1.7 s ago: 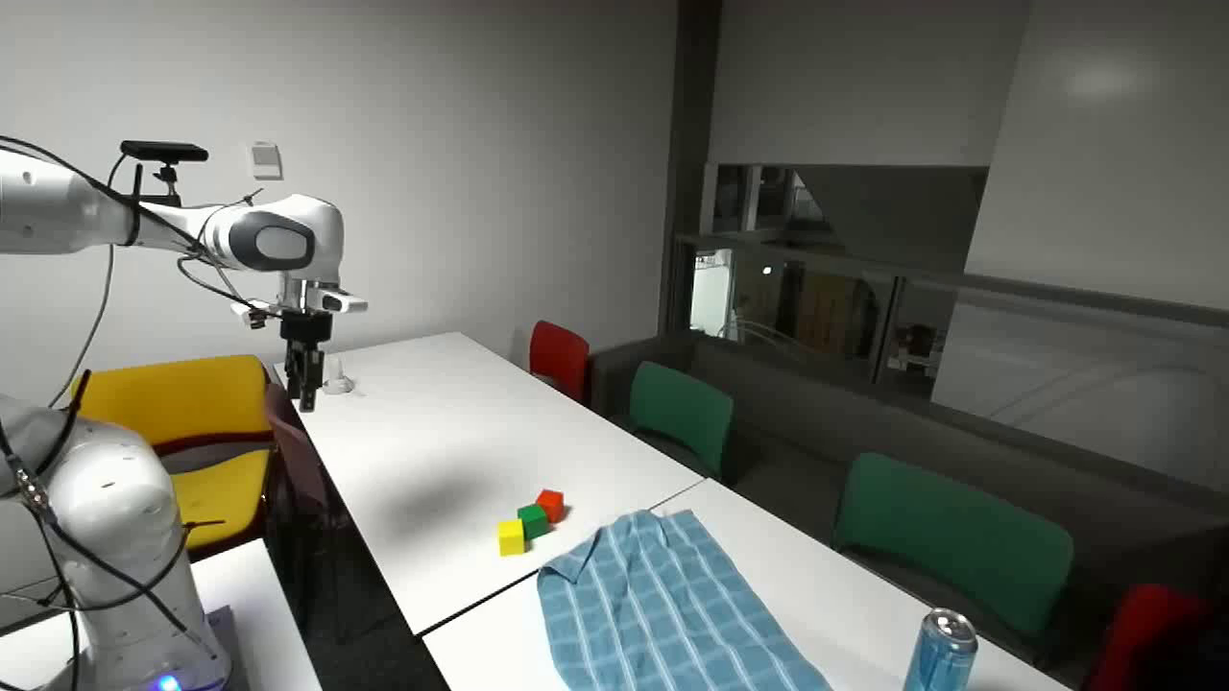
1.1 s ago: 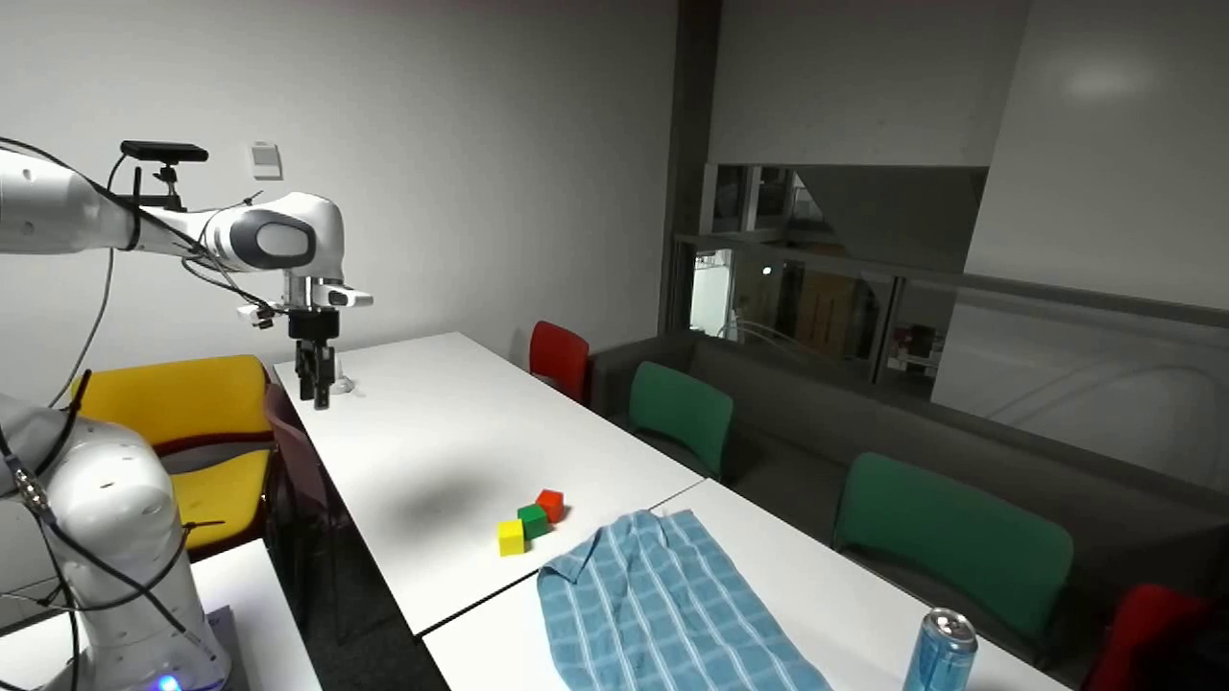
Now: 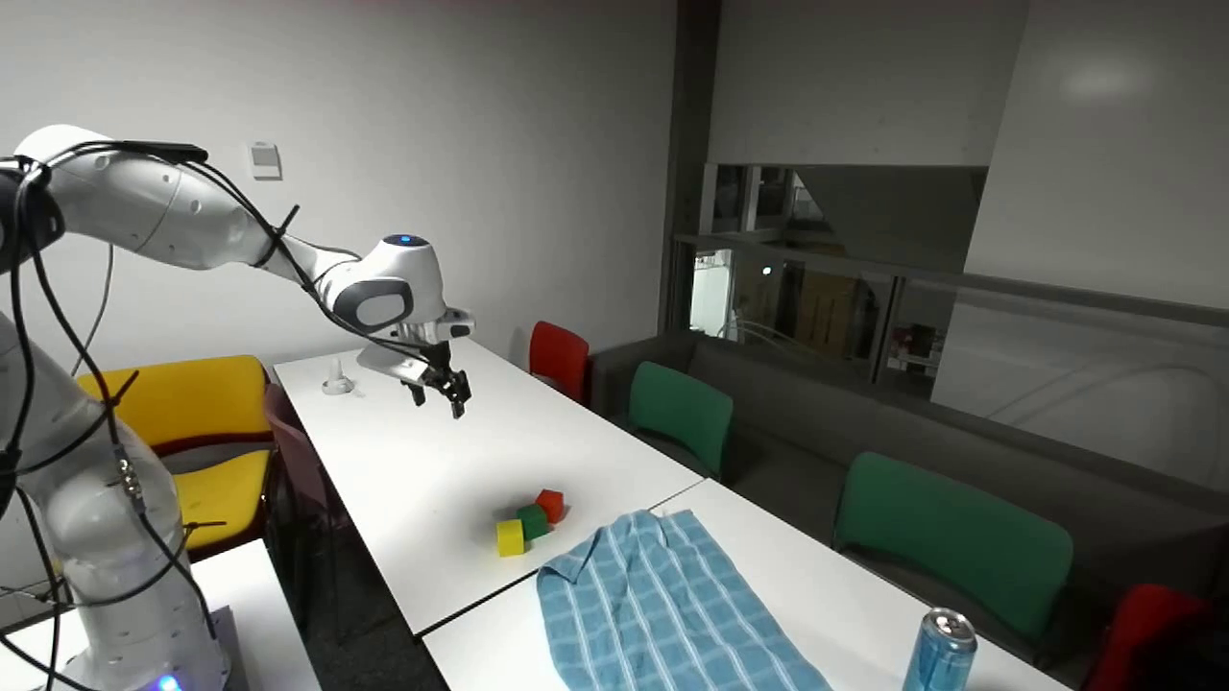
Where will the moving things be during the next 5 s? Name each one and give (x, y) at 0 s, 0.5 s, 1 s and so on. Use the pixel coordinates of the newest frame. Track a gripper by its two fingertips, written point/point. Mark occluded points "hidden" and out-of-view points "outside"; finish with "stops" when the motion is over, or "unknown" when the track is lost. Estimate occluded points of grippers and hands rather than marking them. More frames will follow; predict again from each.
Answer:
gripper: (459, 417)/(424, 405) (458, 428)/(423, 413) (474, 432)/(447, 415) (484, 484)/(463, 460) (505, 506)/(490, 478) (510, 521)/(503, 490) (504, 533)/(500, 501) (509, 534)/(506, 503) (509, 533)/(507, 502) (508, 544)/(512, 515) (521, 556)/(523, 528)

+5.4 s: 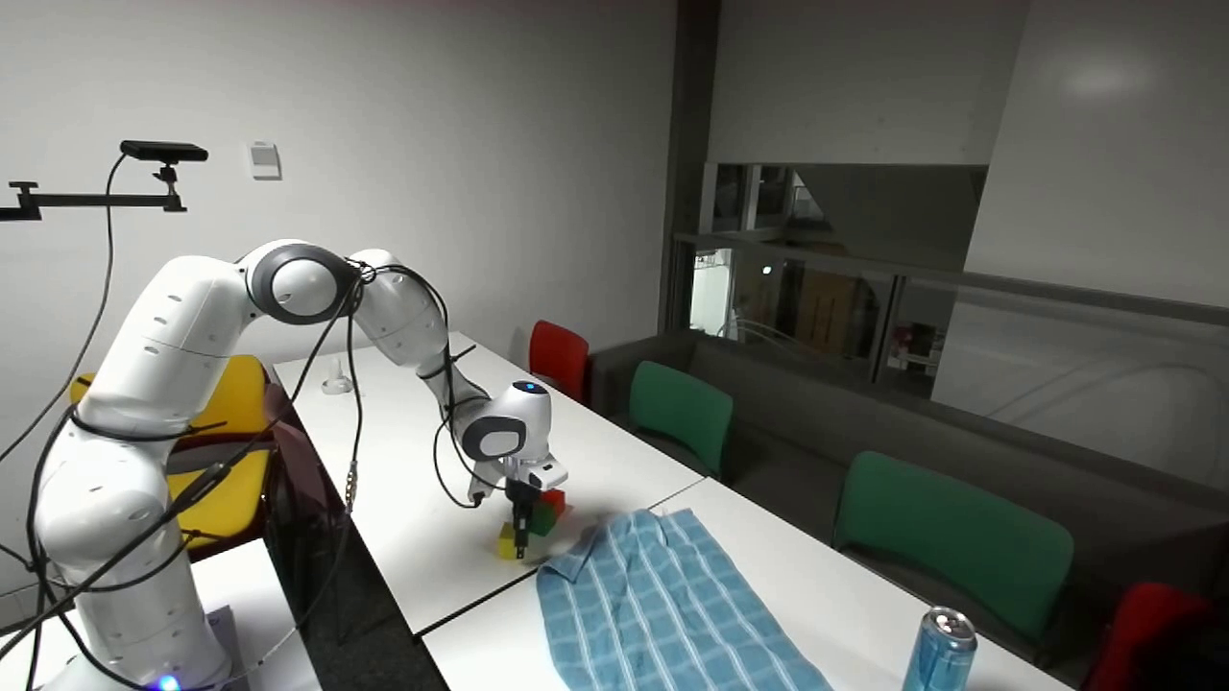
yellow cube: (513, 541) (514, 538) (523, 527) (534, 515) (532, 519) (550, 524) (587, 525) (613, 549) (633, 584) (639, 590) (645, 595)
gripper: (521, 558)/(521, 533) (523, 552)/(524, 536) (534, 544)/(538, 528) (544, 534)/(551, 516) (539, 538)/(547, 520) (555, 543)/(565, 524) (593, 542)/(603, 522) (619, 569)/(629, 548) (638, 610)/(650, 587) (644, 620)/(657, 598) (651, 619)/(663, 598)

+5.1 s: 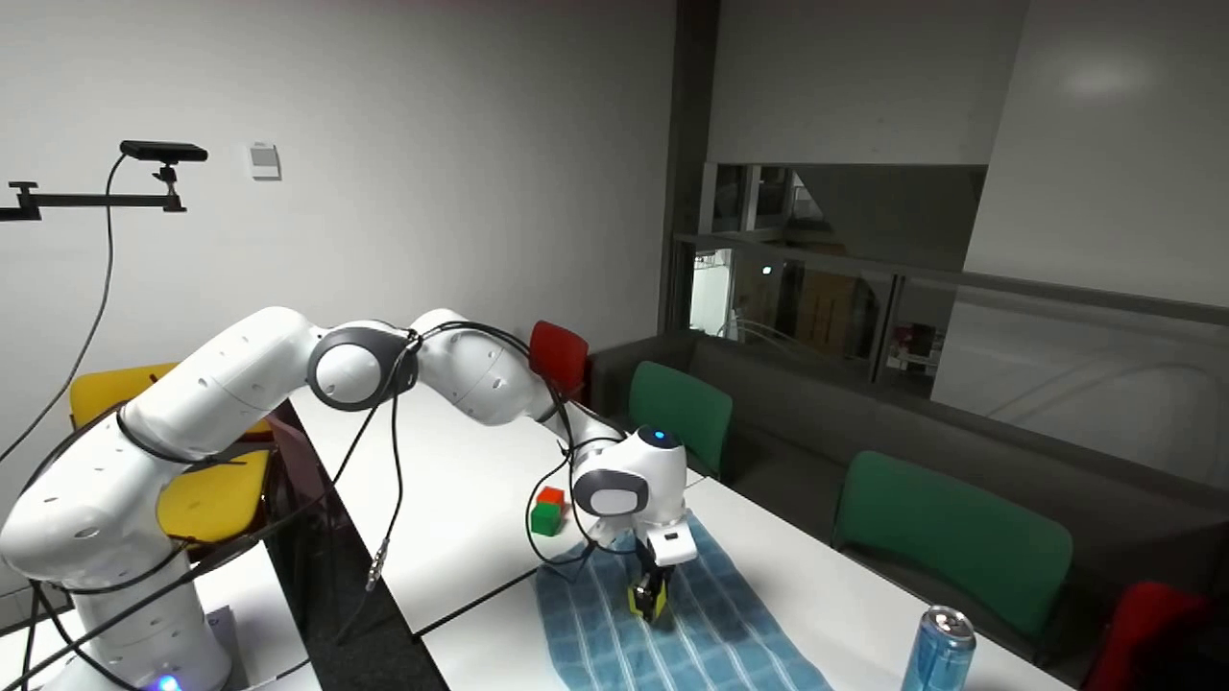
gripper: (651, 621)/(662, 600) (647, 621)/(665, 588) (653, 594)/(672, 560) (610, 540)/(627, 510) (549, 538)/(554, 511) (544, 545)/(549, 517) (555, 535)/(548, 516) (570, 513)/(548, 503) (577, 503)/(545, 500) (559, 498)/(523, 495) (557, 505)/(518, 499)

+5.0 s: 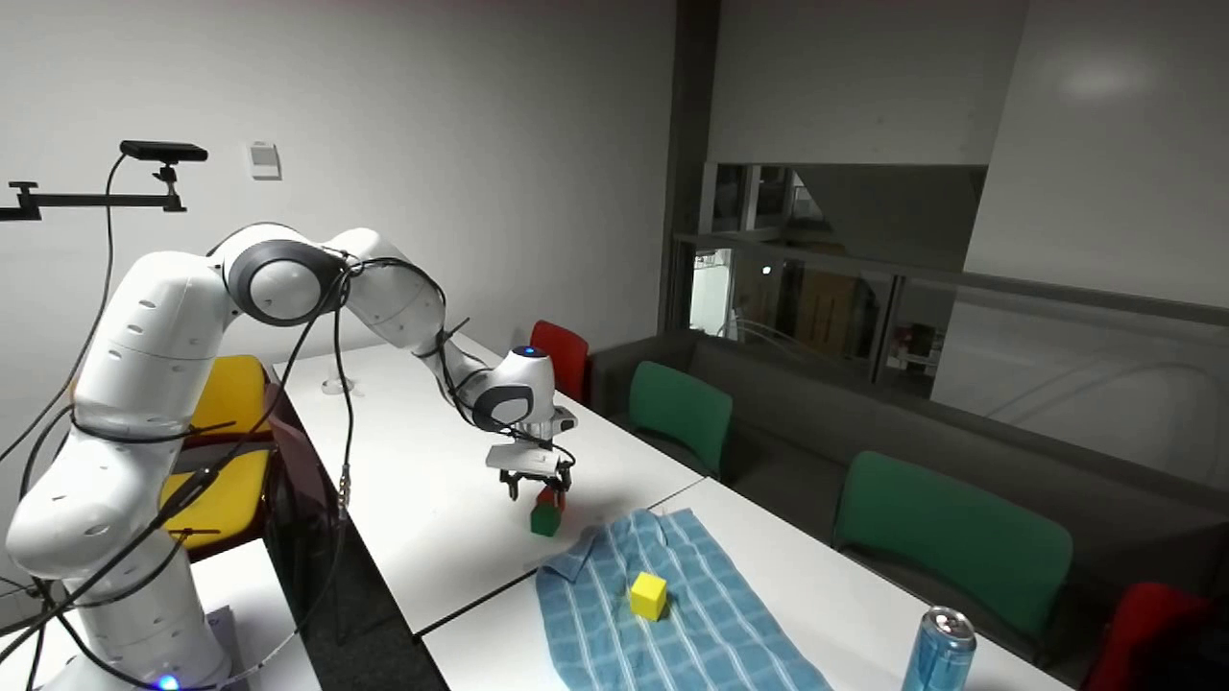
gripper: (557, 505)/(518, 499) (563, 505)/(524, 499) (563, 508)/(524, 501) (566, 506)/(528, 500) (566, 512)/(530, 503) (564, 518)/(535, 511) (560, 518)/(539, 512) (569, 511)/(549, 505) (573, 517)/(554, 508) (572, 526)/(553, 517) (574, 528)/(556, 518)

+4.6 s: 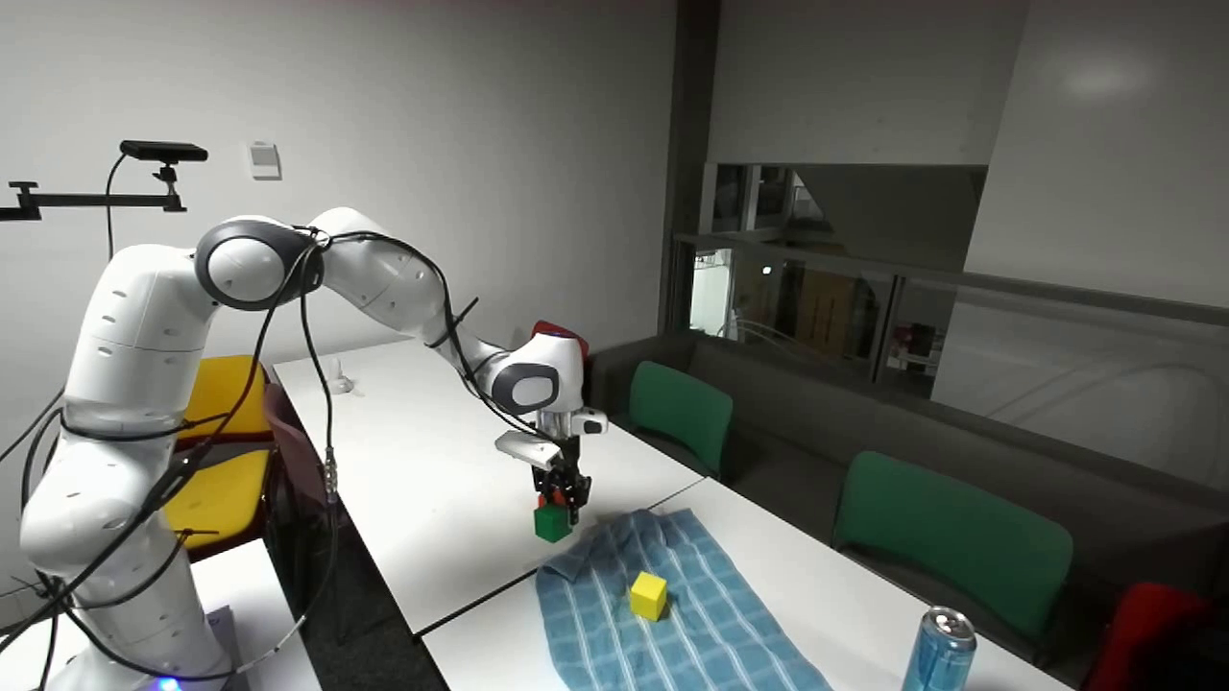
green cube: (553, 522) (558, 524) (584, 527) (607, 541) (624, 562) (636, 567) stops
gripper: (572, 526)/(553, 517) (577, 528)/(559, 517) (606, 531)/(588, 517) (631, 542)/(610, 529) (647, 564)/(624, 555) (657, 571)/(633, 562) (671, 566)/(645, 559) (669, 569)/(643, 563) (667, 571)/(642, 564) (663, 567)/(638, 560) (665, 576)/(639, 569)

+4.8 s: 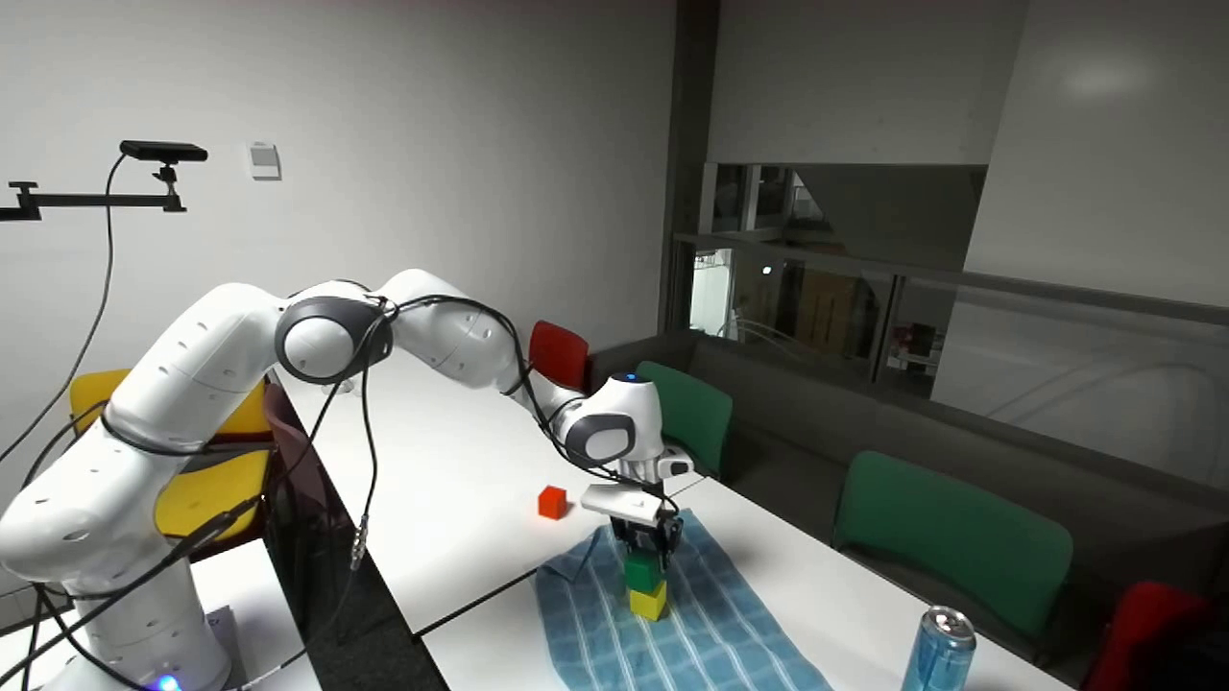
gripper: (663, 570)/(638, 563) (667, 579)/(641, 572) (665, 577)/(639, 569) (663, 573)/(638, 565) (673, 569)/(631, 556) (680, 563)/(637, 550) (663, 528)/(625, 516) (624, 506)/(590, 494) (623, 513)/(590, 498) (611, 506)/(582, 490) (593, 493)/(566, 480)

